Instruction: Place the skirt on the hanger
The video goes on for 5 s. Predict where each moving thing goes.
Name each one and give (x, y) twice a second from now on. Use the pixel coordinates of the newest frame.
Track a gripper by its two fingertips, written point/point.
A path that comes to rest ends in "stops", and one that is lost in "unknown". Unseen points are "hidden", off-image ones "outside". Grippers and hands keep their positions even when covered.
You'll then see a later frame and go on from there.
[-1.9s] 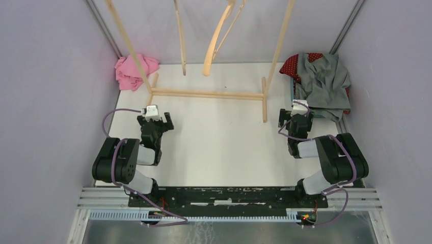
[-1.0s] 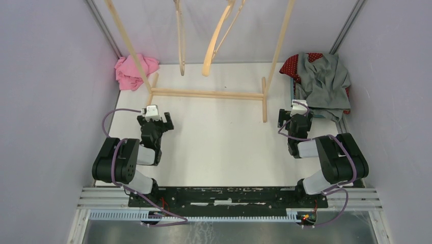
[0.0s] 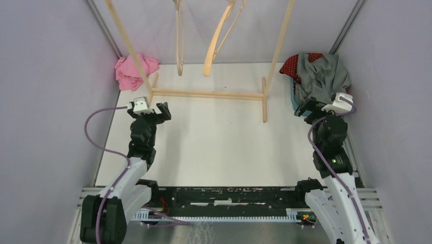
robot's left gripper: (147, 105)/(165, 102) (158, 86)/(174, 79) (175, 92)/(188, 87) (188, 95)/(199, 90) (193, 100)/(206, 97) (195, 104)/(209, 102) (193, 111)/(209, 109) (195, 115)/(211, 114) stops
robot's right gripper: (302, 99)/(323, 106) (303, 95)/(324, 103) (314, 95)/(327, 102) (328, 116)/(335, 125) (332, 113)/(336, 120) (331, 112)/(334, 117) (325, 112)/(327, 117) (331, 105)/(331, 105) (336, 101)/(340, 109) (334, 107)/(338, 113) (339, 97)/(342, 102)

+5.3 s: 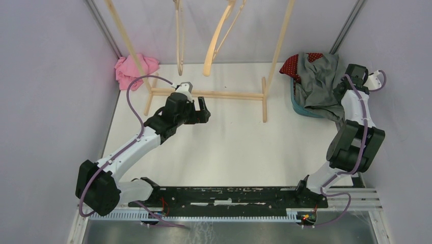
gray pleated skirt: (323, 86) (323, 86) (322, 86) (321, 83) (314, 81) (297, 86) (271, 103) (245, 119) (230, 129) (222, 132) (215, 136)
robot's left gripper: (192, 114)/(209, 114) (192, 114)/(209, 114) (192, 114)/(209, 114) (190, 114)/(208, 113) (189, 113)/(206, 112) (185, 111)/(203, 111) (182, 113)/(200, 112) (180, 112)/(198, 110) (177, 120)/(195, 118) (170, 122)/(189, 119) (171, 128)/(190, 124)
robot's right gripper: (338, 96)/(340, 100) (334, 103)/(337, 107) (336, 102)/(336, 102) (335, 68)/(335, 68) (337, 40)/(337, 40) (317, 32)/(317, 32) (287, 30)/(287, 30) (229, 69)/(229, 69) (205, 136)/(205, 136) (203, 158)/(211, 149) (225, 164)/(235, 156)

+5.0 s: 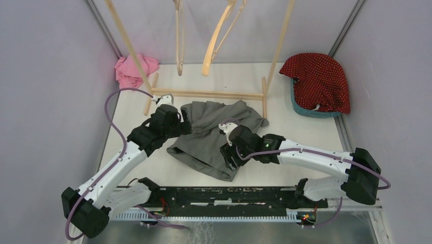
gray pleated skirt: (215, 136) (215, 136) (215, 136) (222, 138) (230, 143) (232, 145) (232, 145) (232, 145) (232, 145) (232, 145) (218, 148)
robot's left gripper: (171, 129)/(190, 125) (167, 130)/(186, 126) (167, 131)/(186, 127) (168, 134)/(187, 130) (178, 143)/(197, 142) (178, 143)/(196, 142) (173, 141)/(192, 137) stops
robot's right gripper: (226, 166)/(236, 158) (226, 175)/(235, 165) (231, 166)/(234, 163) (250, 154)/(250, 154) (254, 153)/(258, 151) (227, 179)/(231, 171) (207, 177)/(214, 170) (206, 175)/(214, 171) (208, 177)/(216, 174) (212, 175)/(212, 175) (214, 154)/(214, 154)

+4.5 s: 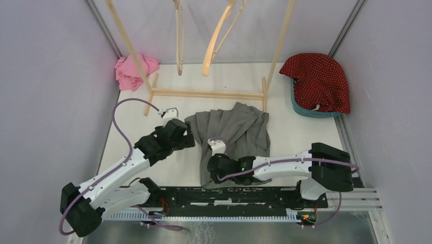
gray pleated skirt: (232, 145) (218, 148) (210, 145) (226, 132) (247, 127) (247, 130) (250, 135) (253, 137) stops
robot's left gripper: (173, 142)/(192, 138) (173, 141)/(192, 137) (167, 134)/(186, 129) (165, 134)/(184, 129) (182, 134)/(199, 131) (195, 120)/(211, 122) (207, 111)/(222, 117) (213, 106)/(222, 115) (219, 110)/(224, 119) (222, 105)/(225, 111) (221, 110)/(221, 110)
robot's right gripper: (212, 175)/(212, 175) (215, 152)/(215, 152) (205, 93)/(205, 93) (227, 85)/(227, 85) (242, 82)/(242, 82) (252, 88)/(252, 88) (256, 96)/(256, 96) (257, 100)/(257, 100) (256, 102)/(256, 102) (258, 104)/(258, 104) (261, 103)/(261, 103)

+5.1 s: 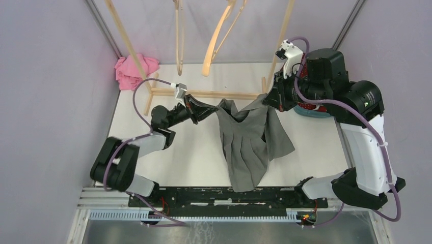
gray pleated skirt: (252, 140) (235, 112) (223, 101) (224, 112) (221, 101) (209, 111) (211, 118) (217, 127) stops
robot's left gripper: (218, 108)/(218, 108) (201, 83)/(201, 83) (185, 78)/(185, 78) (180, 89)/(180, 89) (178, 60)/(178, 60) (175, 98)/(175, 98) (179, 127)/(182, 127) (187, 131)/(189, 131) (203, 143)/(205, 144) (207, 151)/(208, 151) (202, 159)/(203, 159)
robot's right gripper: (263, 101)/(263, 101) (256, 68)/(256, 68) (254, 71)/(254, 71) (250, 83)/(250, 83) (240, 51)/(240, 51) (234, 91)/(234, 91) (248, 133)/(248, 133) (261, 139)/(265, 140) (255, 144)/(260, 143) (257, 147)/(266, 144) (234, 148)/(242, 144)

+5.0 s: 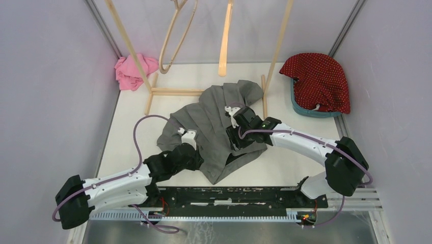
gray pleated skirt: (217, 129) (217, 129) (215, 137) (215, 138) stops
thin wooden hanger: (175, 34) (174, 34) (174, 34) (174, 34) (174, 34) (174, 34) (175, 34) (179, 34) (180, 34) (192, 30) (180, 33)
robot's left gripper: (201, 159)/(203, 160) (197, 159)/(198, 159) (195, 158)/(196, 158) (187, 139)/(200, 139) (168, 96)/(191, 92) (146, 80)/(173, 74) (142, 62)/(171, 59) (133, 41)/(160, 37) (150, 39)/(174, 39) (152, 42)/(177, 42) (144, 66)/(168, 65)
robot's right gripper: (232, 148)/(239, 143) (219, 156)/(225, 152) (220, 160)/(221, 160) (222, 162)/(230, 155) (236, 149)/(248, 142) (243, 152)/(255, 145) (246, 153)/(259, 147) (245, 155)/(258, 149) (244, 155)/(257, 149) (245, 140)/(258, 134) (232, 73)/(249, 67)

